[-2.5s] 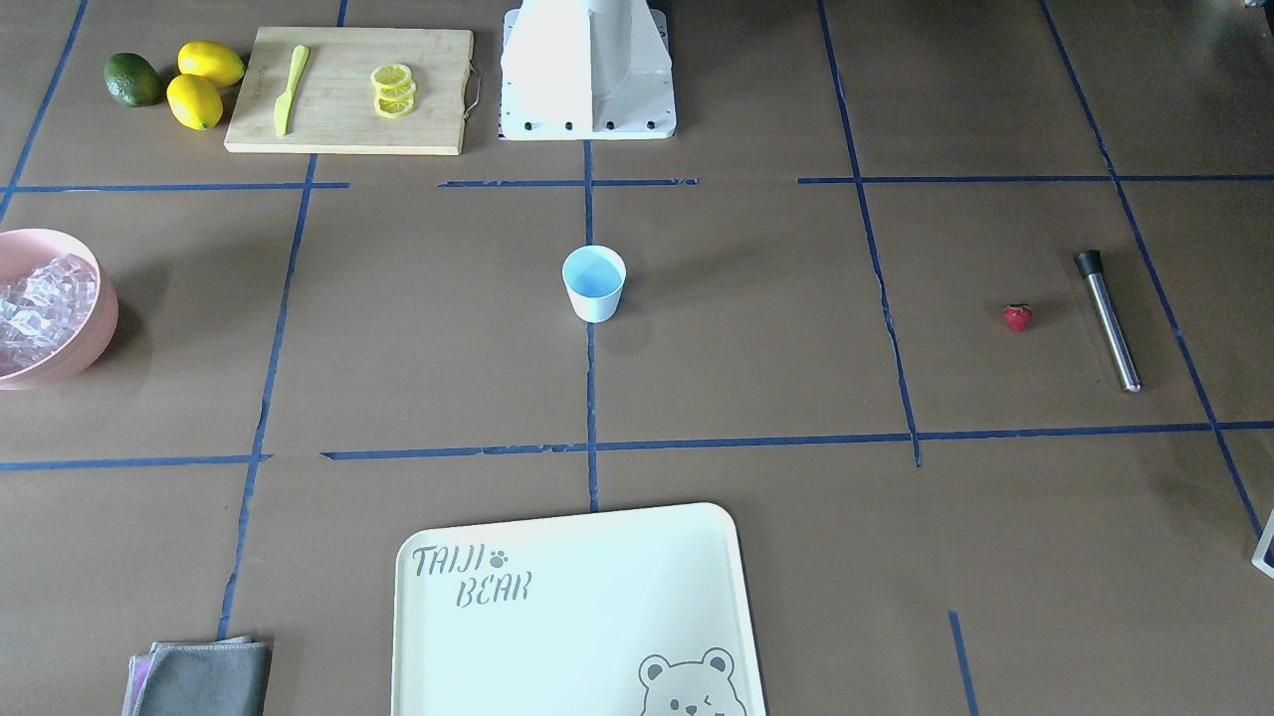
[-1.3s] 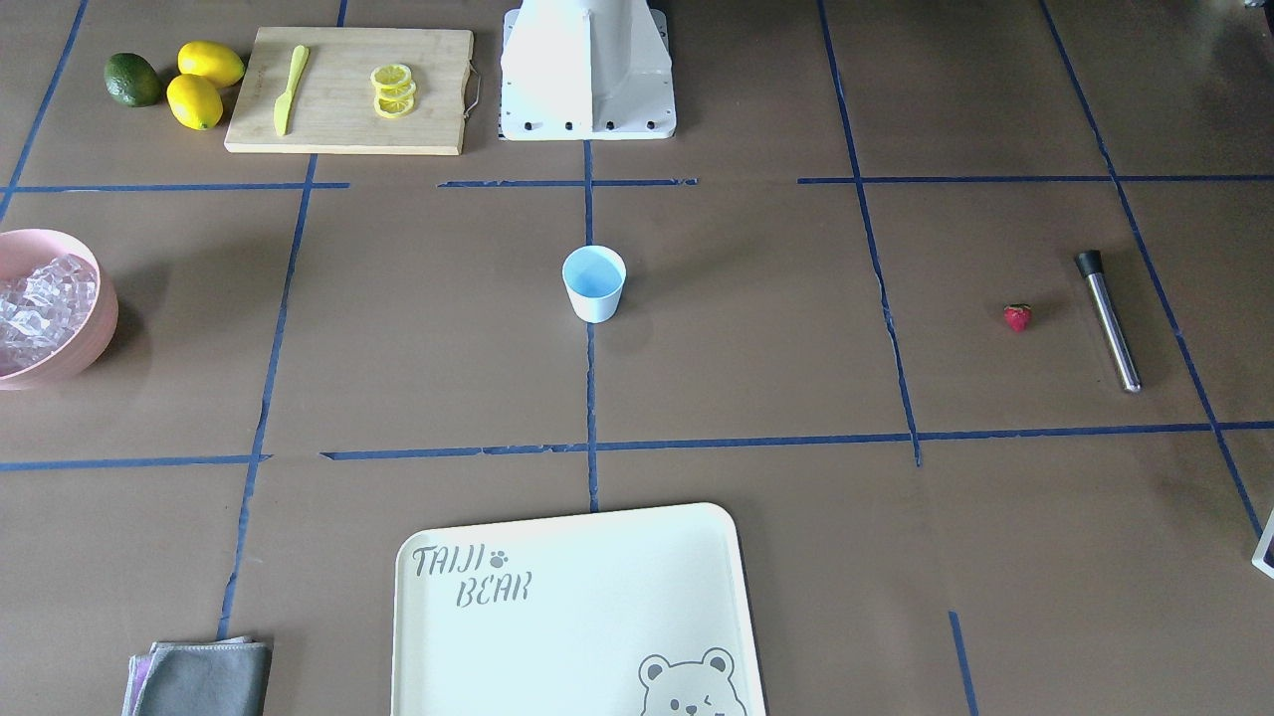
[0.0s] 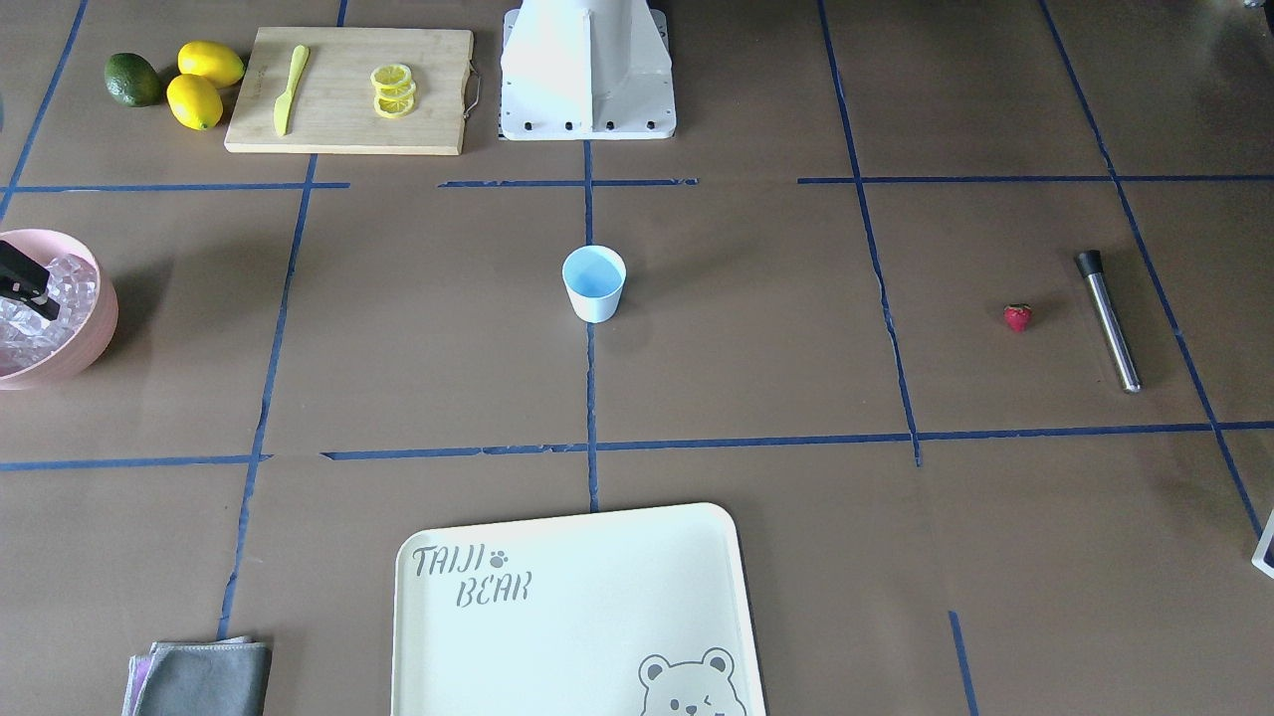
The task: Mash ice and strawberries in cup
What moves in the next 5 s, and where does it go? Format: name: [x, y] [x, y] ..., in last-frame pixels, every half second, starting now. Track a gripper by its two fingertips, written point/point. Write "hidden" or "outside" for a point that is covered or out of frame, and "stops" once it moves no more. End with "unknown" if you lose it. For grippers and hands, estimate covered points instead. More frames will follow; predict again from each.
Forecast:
clear ice cube: [26, 322] [26, 322] [26, 322] [26, 322] [26, 322] [26, 322] [26, 322] [111, 310] [209, 297] [307, 283] [415, 276]
robot's right gripper: [58, 316]/outside [72, 320]/[8, 334] [70, 322]/[14, 335] [65, 320]/[16, 331] [64, 317]/[16, 327] [60, 320]/[24, 328] [53, 322]/[34, 326] [51, 307]/[31, 312] [106, 303]/[83, 307] [293, 291]/[270, 294] [509, 272]/[488, 272]

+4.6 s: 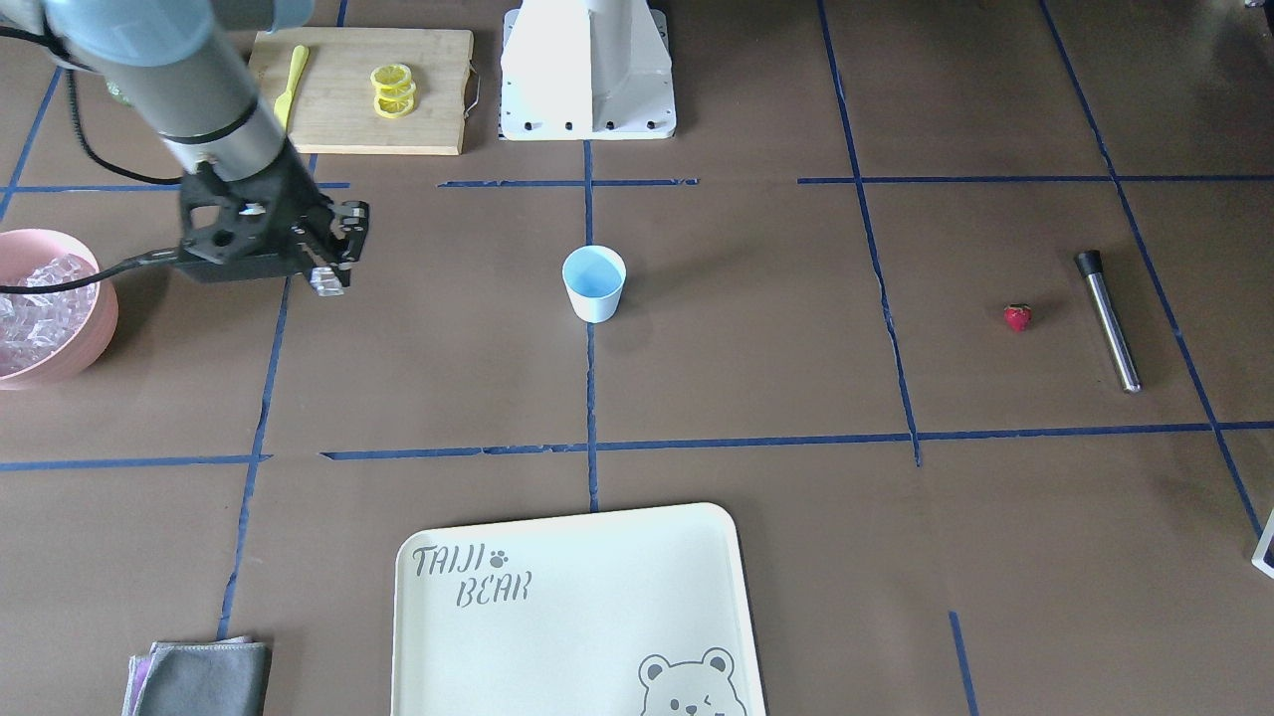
clear ice cube: [326, 280] [438, 275] [549, 269] [605, 266] hidden hidden hidden hidden hidden hidden hidden
robot's right gripper: [339, 284]/[316, 287] [545, 273]/[525, 272] [620, 267]/[601, 266] [608, 273]/[581, 271] [626, 268]/[557, 262] [503, 273]/[424, 276] [288, 277]/[201, 290] [130, 266]/[42, 281] [99, 267]/[13, 278] [88, 274]/[7, 286] [82, 282]/[3, 292]

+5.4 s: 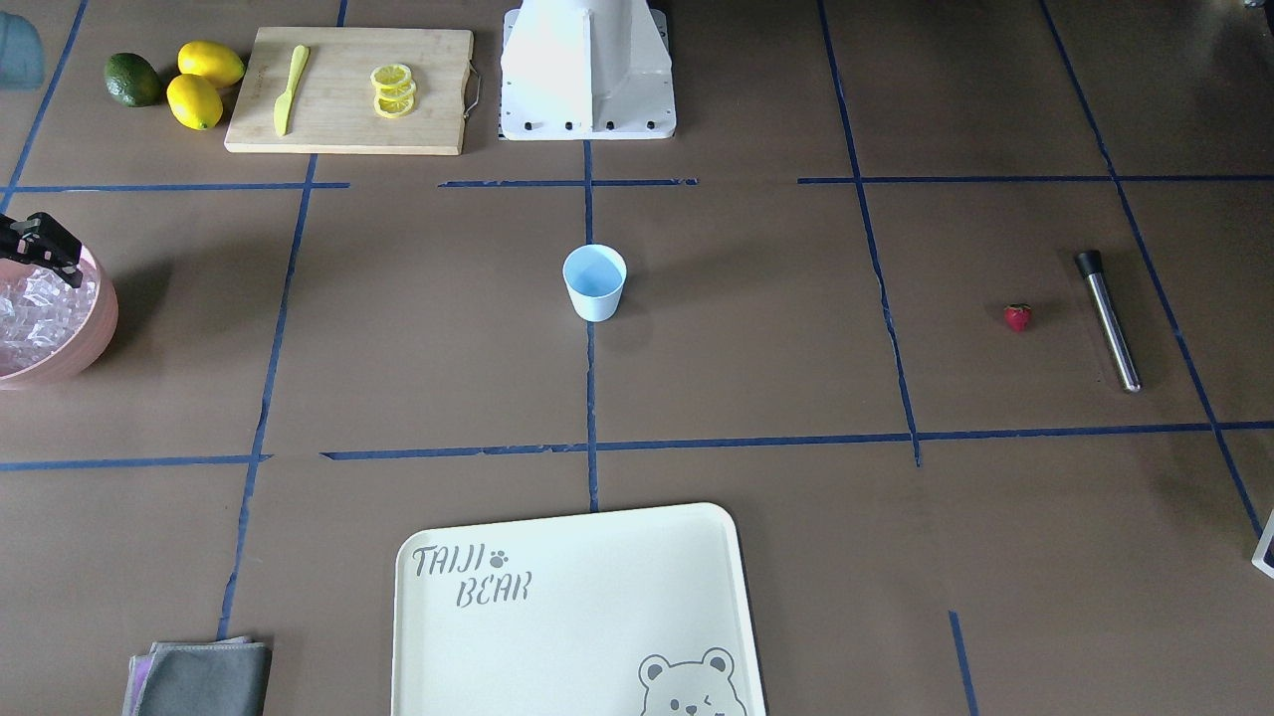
clear ice cube: [44, 290] [44, 290] [44, 290] [44, 290] [44, 290] [43, 277] [62, 262] [203, 259] [344, 257] [472, 265] [554, 266]
robot's right gripper: [80, 284]/[5, 292] [83, 285]/[11, 293] [89, 286]/[23, 294] [85, 288]/[28, 295] [77, 288]/[35, 292] [66, 287]/[48, 289] [69, 258]/[49, 261] [146, 262]/[125, 265] [351, 258]/[330, 261] [558, 274]/[539, 275] [618, 273]/[600, 273]

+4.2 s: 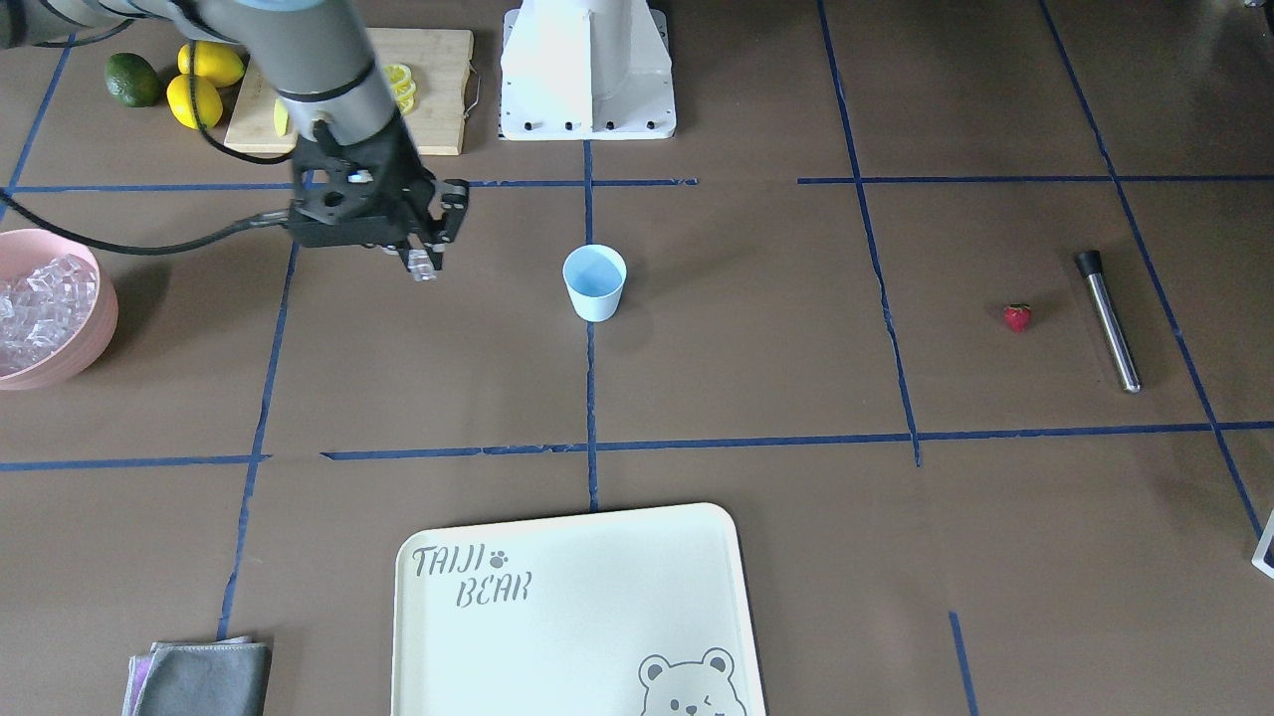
clear ice cube: [420, 264] [502, 265] [584, 266] [601, 273] [598, 282] stops
robot's right gripper: [435, 266]/[415, 268] [599, 276]/[580, 276] [616, 270]/[598, 270] [604, 268]/[587, 268] [621, 266]/[569, 265] [628, 266]/[556, 264] [511, 282]/[433, 286] [273, 312]/[183, 327] [73, 306]/outside [30, 296]/outside [37, 285]/outside

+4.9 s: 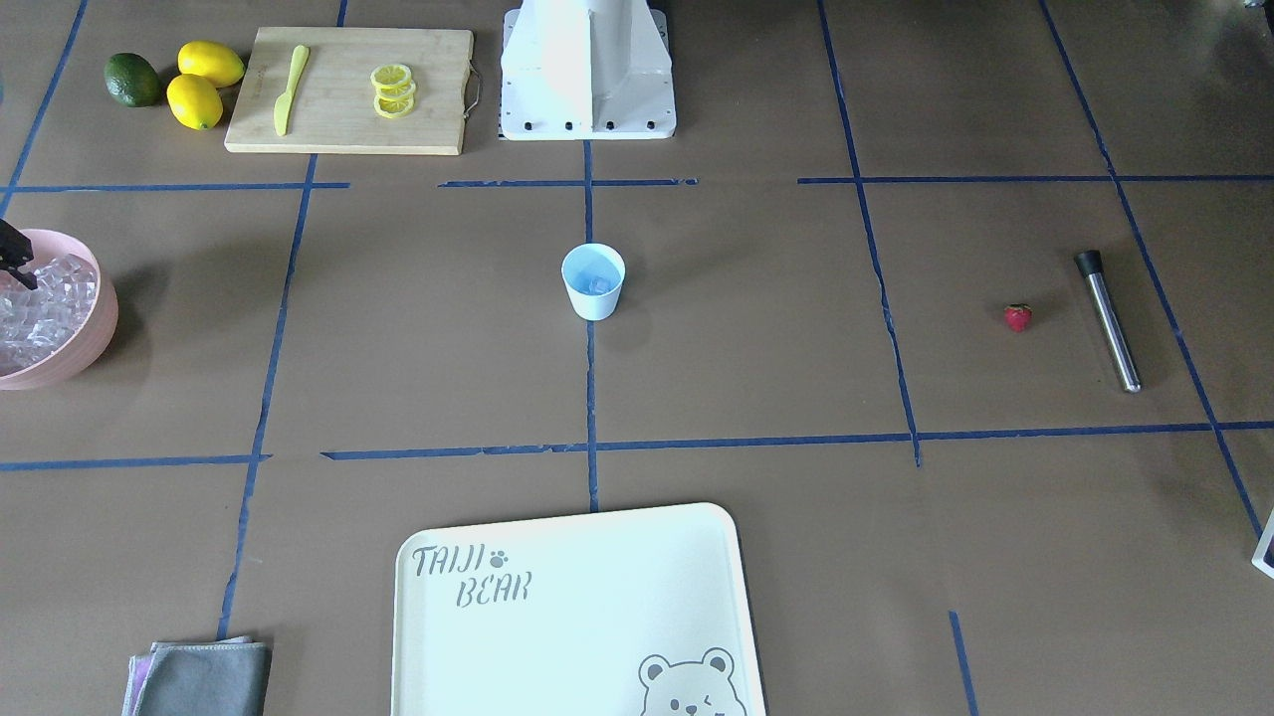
robot's right gripper: [36, 287]/outside [36, 283]/outside [22, 294]/[1, 301] [5, 297]/[3, 298] [18, 290]/outside [29, 291]/outside [29, 302]/outside [26, 301]/outside [25, 303]/outside [24, 305]/outside [15, 307]/outside

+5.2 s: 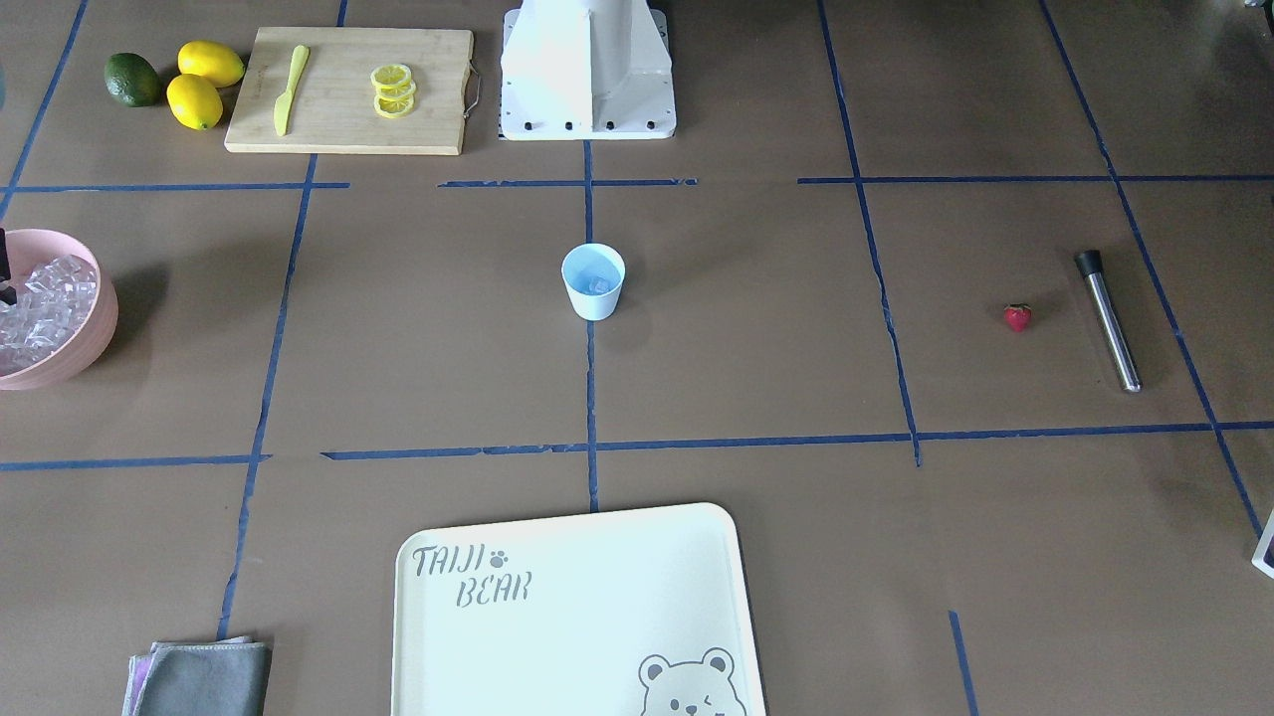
clear ice cube: [0, 306] [43, 267] [238, 263] [453, 264] [588, 268] [592, 276] [595, 285] stops
robot's right gripper: [16, 301]/outside [56, 261]/[34, 267] [300, 271]/[278, 273] [516, 266]/[496, 265] [617, 269]/[599, 267] [609, 267]/[592, 266] [615, 268]/[575, 264] [630, 267]/[558, 261] [558, 314]/[479, 313] [309, 385]/[214, 399] [26, 377]/outside

